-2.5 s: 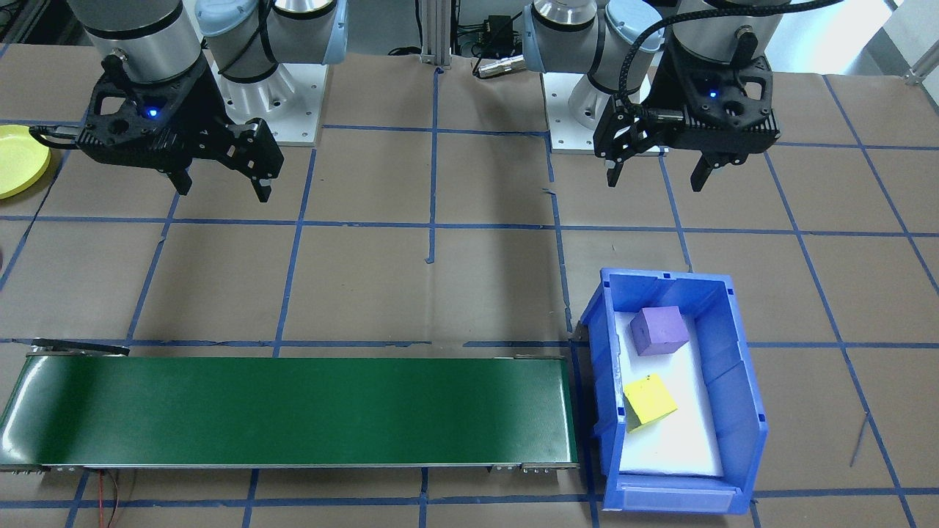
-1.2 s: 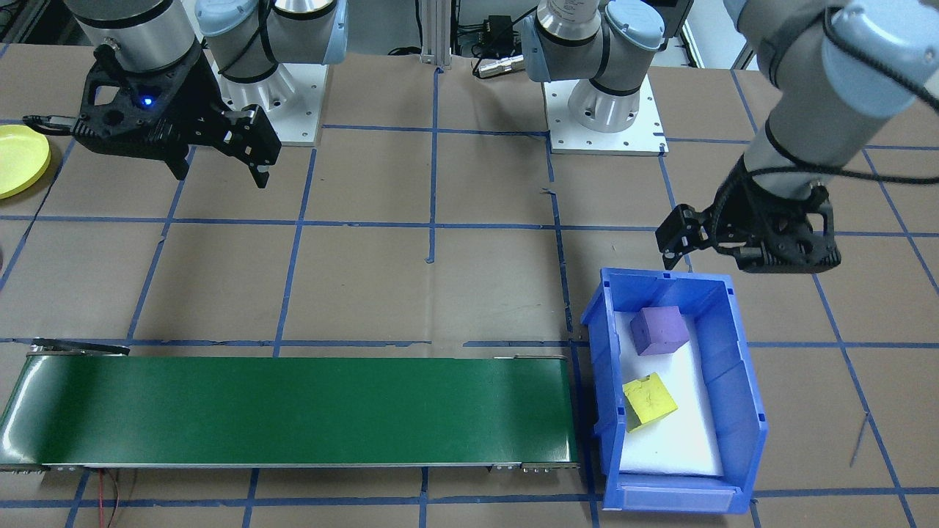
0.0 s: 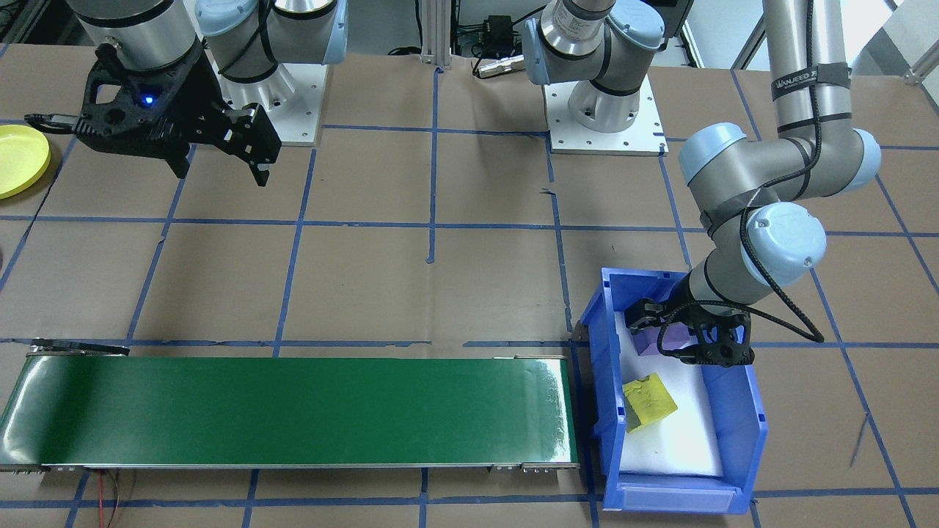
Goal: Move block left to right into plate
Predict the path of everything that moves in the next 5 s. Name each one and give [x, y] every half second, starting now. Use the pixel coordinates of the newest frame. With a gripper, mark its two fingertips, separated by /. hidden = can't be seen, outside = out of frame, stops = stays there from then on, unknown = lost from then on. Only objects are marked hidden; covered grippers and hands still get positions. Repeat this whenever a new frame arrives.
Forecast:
purple block: [659, 330] [668, 335] [677, 339] [625, 358] [556, 379] [521, 395] [509, 405] [484, 405] [460, 405] [437, 405] [413, 405]
left gripper: [182, 177]/[263, 185] [182, 177]/[263, 185] [182, 177]/[263, 185] [182, 177]/[262, 185] [182, 177]/[261, 185] [181, 177]/[261, 184] [179, 177]/[260, 185] [179, 184]/[260, 193] [175, 224]/[255, 229] [168, 291]/[247, 289] [136, 332]/[210, 329]
right gripper: [632, 329]/[690, 352] [648, 330]/[703, 354] [663, 331]/[716, 356] [605, 348]/[660, 369] [527, 368]/[585, 386] [490, 381]/[548, 398] [498, 389]/[558, 407] [575, 400]/[642, 418] [623, 412]/[698, 433] [646, 427]/[729, 454] [643, 425]/[724, 455]

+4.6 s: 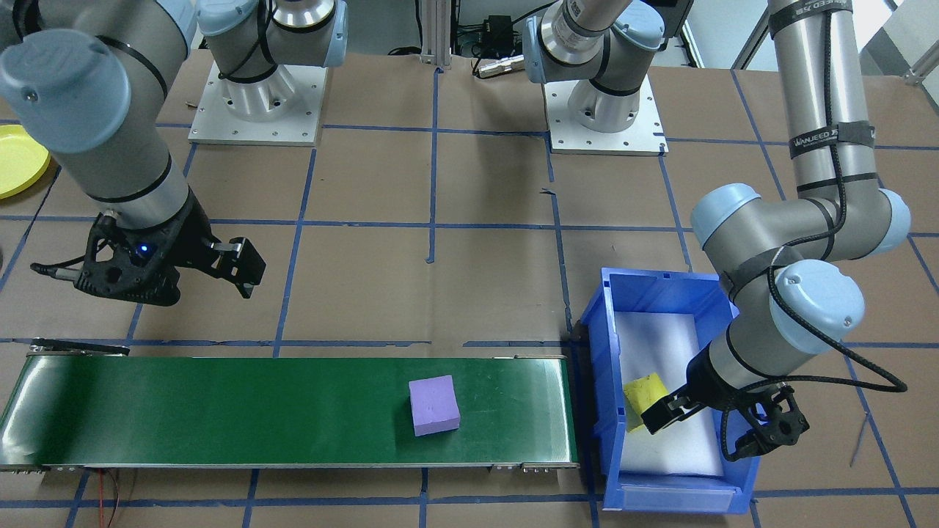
purple block: [434, 405] [410, 405] [386, 405] [362, 405] [339, 405] [315, 405] [291, 405] [268, 405] [243, 405] [218, 405] [194, 405]
yellow block: [648, 400] [648, 397] [648, 393] [643, 385] [631, 372] [604, 373] [566, 383] [529, 393] [504, 392] [480, 392] [456, 392]
left gripper: [167, 299]/[246, 296] [132, 336]/[206, 333] [96, 374]/[165, 371] [78, 392]/[144, 387] stops
right gripper: [648, 428]/[732, 456] [643, 425]/[723, 455] [637, 421]/[713, 454] [629, 413]/[702, 442] [620, 400]/[689, 420] [587, 396]/[652, 413] [536, 399]/[596, 416] [494, 397]/[550, 414] [531, 350]/[590, 358] [567, 296]/[632, 298] [601, 233]/[675, 233]

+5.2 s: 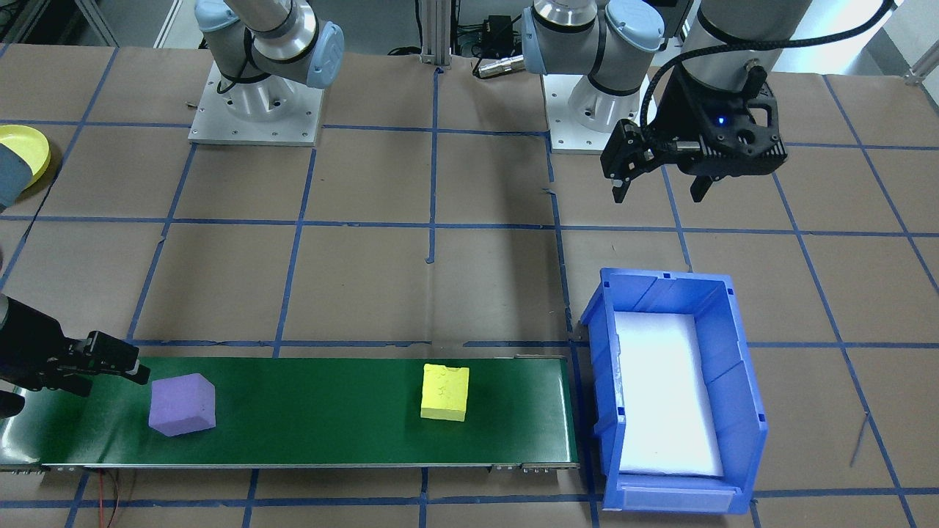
purple block: [182, 405] [157, 405] [133, 406] [105, 406] [76, 405] hidden hidden hidden hidden hidden hidden
yellow block: [445, 392] [421, 392] [397, 393] [373, 393] [350, 393] [326, 393] [303, 393] [278, 393] [254, 393] [230, 393] [205, 393]
left gripper: [79, 393]/[147, 381] [81, 394]/[147, 382] [82, 394]/[148, 383] [62, 394]/[127, 386] [36, 393]/[101, 390] outside outside outside outside outside outside
right gripper: [618, 202]/[697, 201] [628, 209]/[707, 206] [639, 216]/[717, 212] stops

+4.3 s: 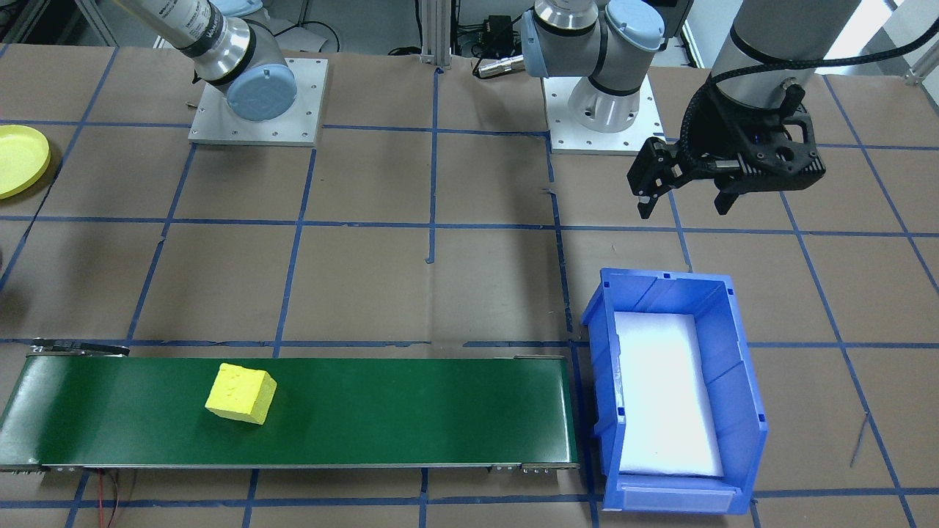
yellow block: [241, 393] [216, 393] [191, 393] [167, 393] [145, 394] [126, 395] [106, 397] [58, 351] [9, 282] [4, 219] [0, 160]
left gripper: outside outside outside outside [57, 376]/[110, 382] [60, 382]/[117, 391] [63, 388]/[124, 400] [34, 345]/[73, 354] [0, 293]/[13, 298] outside outside

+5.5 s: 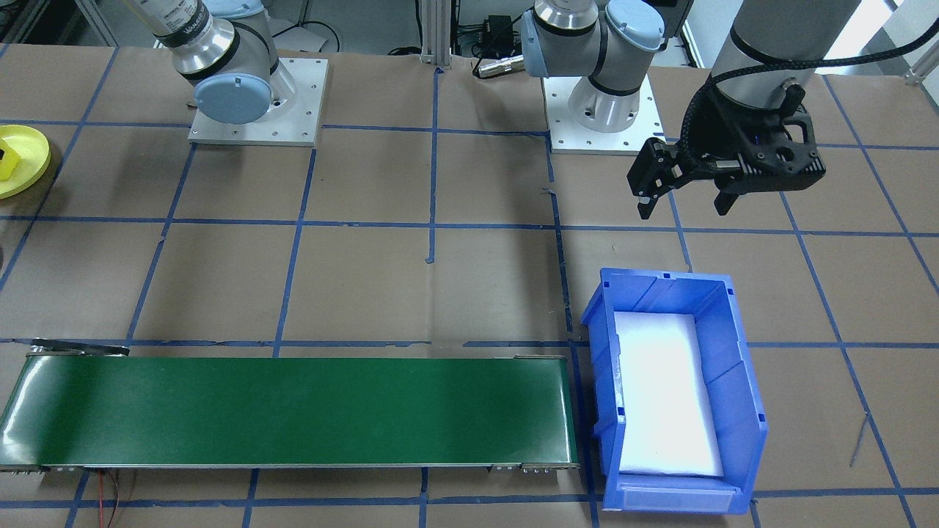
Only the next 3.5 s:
left gripper: outside outside outside outside outside [26, 226]/[125, 204] [79, 203]/[170, 194] [149, 173]/[231, 181]

